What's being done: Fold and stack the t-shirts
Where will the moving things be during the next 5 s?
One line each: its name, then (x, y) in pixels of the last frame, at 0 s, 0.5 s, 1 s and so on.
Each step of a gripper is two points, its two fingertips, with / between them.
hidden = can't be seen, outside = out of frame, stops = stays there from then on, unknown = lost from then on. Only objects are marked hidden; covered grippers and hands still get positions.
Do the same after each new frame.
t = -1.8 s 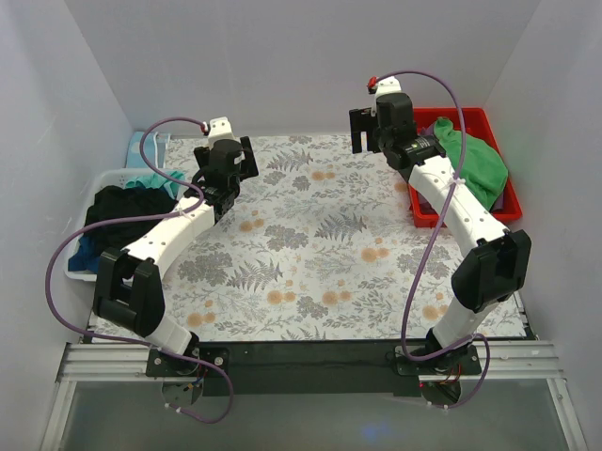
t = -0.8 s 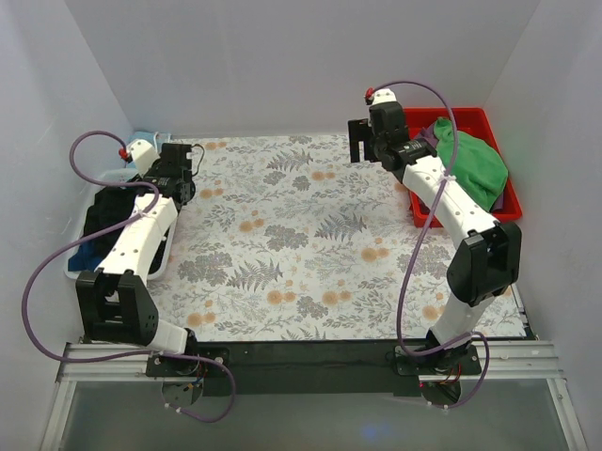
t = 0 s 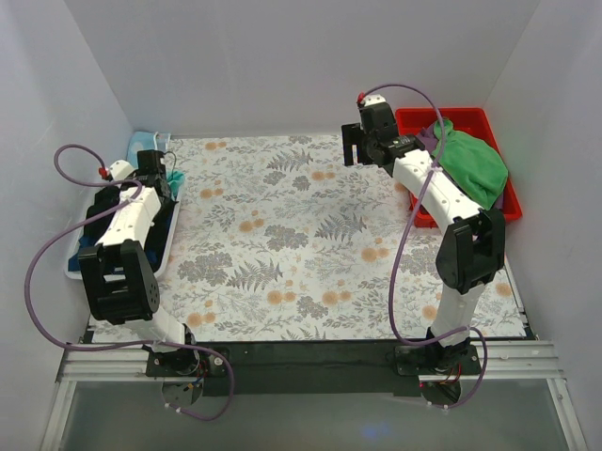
black t-shirt with white label: (130, 218) (135, 204) (140, 189) (186, 167) (233, 194) (258, 208) (280, 216) (288, 220) stops
robot's left gripper: (138, 223)/(151, 210) (144, 218)/(146, 216) (131, 141)/(133, 138) (242, 68)/(245, 67) (343, 169)/(345, 169) (369, 202)/(371, 202) (393, 232)/(394, 232) (387, 236)/(404, 244) (302, 194)/(331, 200) (237, 181)/(264, 175) (224, 192)/(249, 182)
robot's right gripper: (351, 157)/(379, 153) (351, 154)/(379, 150) (351, 151)/(380, 148) (374, 119)/(405, 120) (406, 133)/(437, 140) (409, 141)/(440, 147) (417, 145)/(448, 150) (416, 149)/(445, 155) (404, 158)/(429, 159) (347, 203)/(371, 199) (335, 214)/(355, 212)

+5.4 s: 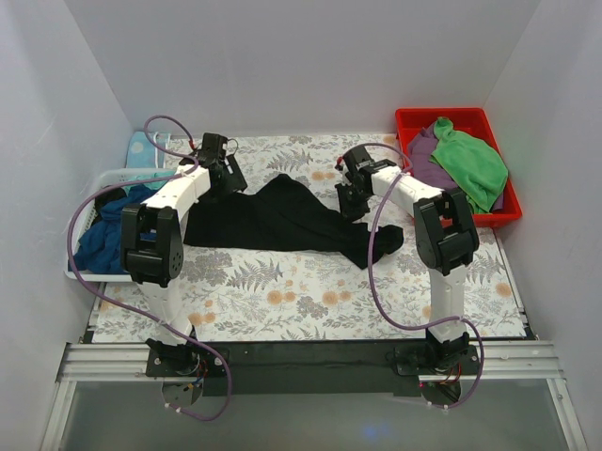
black t-shirt with white label: (289, 220) (319, 210) (339, 204) (340, 205) (340, 205) (335, 203) (322, 183) (308, 162) (300, 157) (297, 162) (298, 177)
robot's left gripper: (218, 202)/(242, 191) (217, 207)/(241, 196) (227, 208)/(248, 196) (245, 179)/(264, 166) (263, 186)/(274, 180) (258, 184)/(260, 184) (211, 134)/(213, 133) (177, 123)/(179, 121) (161, 115)/(163, 113) (122, 113)/(124, 111) (187, 148)/(189, 146)
robot's right gripper: (341, 224)/(343, 223) (366, 201)/(366, 201) (393, 186)/(393, 186) (386, 203)/(386, 203) (385, 205)/(385, 205) (386, 206)/(386, 206) (393, 166)/(393, 166) (407, 137)/(407, 137) (420, 125)/(420, 125) (437, 103)/(437, 103) (403, 127)/(403, 127)

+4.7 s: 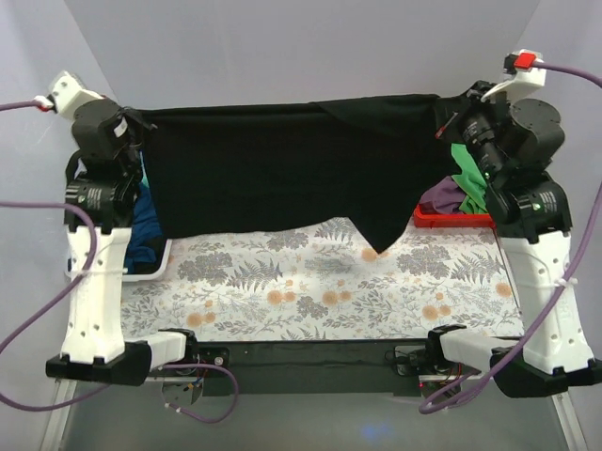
black t-shirt with white label: (295, 169) (300, 183) (306, 197) stops
robot's left gripper: (135, 116)/(138, 114) (209, 176)/(211, 174) (201, 151)/(222, 137) (190, 217)/(207, 205) (204, 246)/(213, 238) (205, 245)/(215, 237) (204, 244)/(206, 242) (200, 248)/(212, 241) (200, 252)/(213, 245) (205, 254)/(214, 248) (210, 247)/(212, 246)
robot's right gripper: (435, 99)/(435, 99) (384, 154)/(384, 154) (370, 118)/(388, 121) (365, 166)/(382, 168) (358, 187)/(374, 189) (359, 186)/(374, 187) (370, 200)/(386, 201) (374, 210)/(391, 211) stops

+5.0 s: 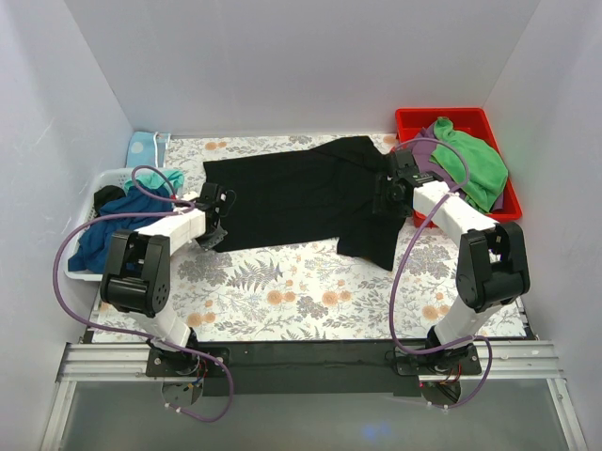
black t-shirt with white label: (304, 199) (302, 202) (302, 202) (302, 202) (308, 193) (310, 159) (303, 155) (288, 187) (281, 176) (300, 133) (312, 189)
robot's left gripper: (210, 247)/(212, 246) (206, 248)/(208, 247) (205, 249)/(208, 247) (205, 249)/(207, 248) (205, 207)/(207, 206) (188, 134)/(190, 132) (137, 93)/(140, 90) (117, 95)/(120, 92) (160, 72)/(162, 70) (98, 60)/(100, 57) (94, 67)/(97, 64)
robot's right gripper: (378, 213)/(395, 214) (381, 244)/(399, 245) (384, 265)/(395, 266) (387, 267)/(387, 267) (395, 211)/(395, 211) (423, 103)/(423, 103) (473, 84)/(473, 84) (477, 66)/(477, 66) (418, 63)/(418, 63) (494, 54)/(494, 54) (525, 29)/(525, 29)

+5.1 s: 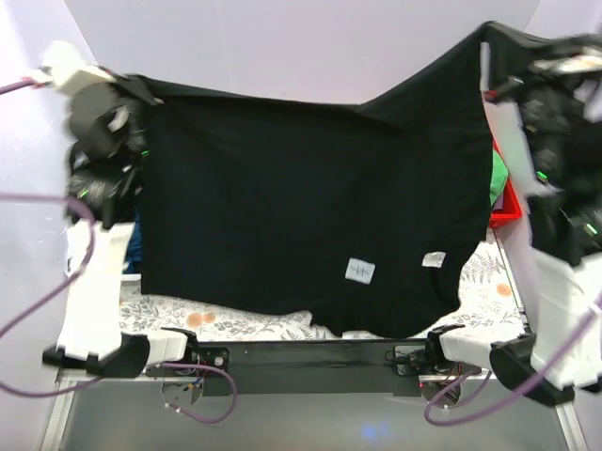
black t-shirt with white label: (315, 205) (290, 252) (293, 220) (292, 220) (290, 229) (289, 234) (287, 236) (285, 237) (283, 240) stops
white laundry basket: (124, 225) (124, 225) (124, 225) (124, 225) (124, 225) (123, 229) (121, 235) (118, 244) (114, 257) stops
dark blue t-shirt: (119, 233) (119, 233) (119, 233) (119, 233) (119, 233) (117, 238) (115, 244) (111, 253) (107, 265) stops
teal t-shirt: hidden (156, 184) (156, 184) (156, 184) (156, 184) (154, 188) (152, 193) (149, 202) (146, 213) stops
robot's left gripper: (138, 80)/(141, 78) (212, 168)/(214, 167) (211, 151)/(213, 149) (201, 155)/(203, 153) (201, 171)/(202, 170) (194, 185)/(195, 184) (190, 184)/(192, 182) (192, 195)/(193, 193) (182, 206)/(198, 193) (180, 206)/(202, 190) (179, 177)/(201, 159)
robot's right gripper: (487, 21)/(487, 21) (376, 129)/(376, 129) (377, 116)/(377, 116) (378, 128)/(378, 128) (384, 155)/(384, 155) (385, 185)/(385, 185) (384, 176)/(384, 176) (382, 192)/(382, 192) (382, 195)/(382, 195) (380, 196)/(383, 197) (371, 180)/(375, 181)

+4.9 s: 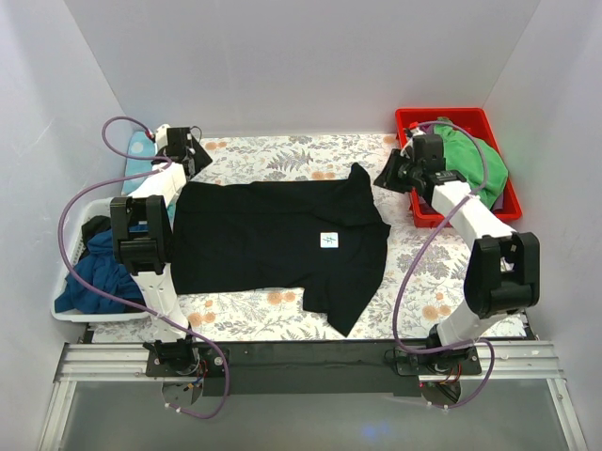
black t-shirt with white label: (279, 241) (279, 241) (288, 238) (308, 233) (312, 232) (312, 232) (312, 232) (307, 234) (299, 236) stops
robot's left gripper: (180, 180)/(202, 162) (180, 177)/(202, 159) (189, 193)/(211, 176) (198, 191)/(221, 176) (205, 189)/(229, 175) (224, 165)/(232, 161) (223, 182)/(231, 178) (209, 193)/(216, 188) (197, 193)/(204, 188) (189, 191)/(209, 177) (208, 183)/(230, 170)
robot's right gripper: (374, 182)/(379, 183) (356, 199)/(360, 200) (366, 200)/(369, 200) (393, 195)/(395, 195) (392, 195)/(394, 195) (391, 195)/(392, 195) (388, 196)/(389, 196) (386, 196)/(387, 197) (383, 191)/(385, 191) (380, 170)/(385, 171) (351, 213)/(357, 212)

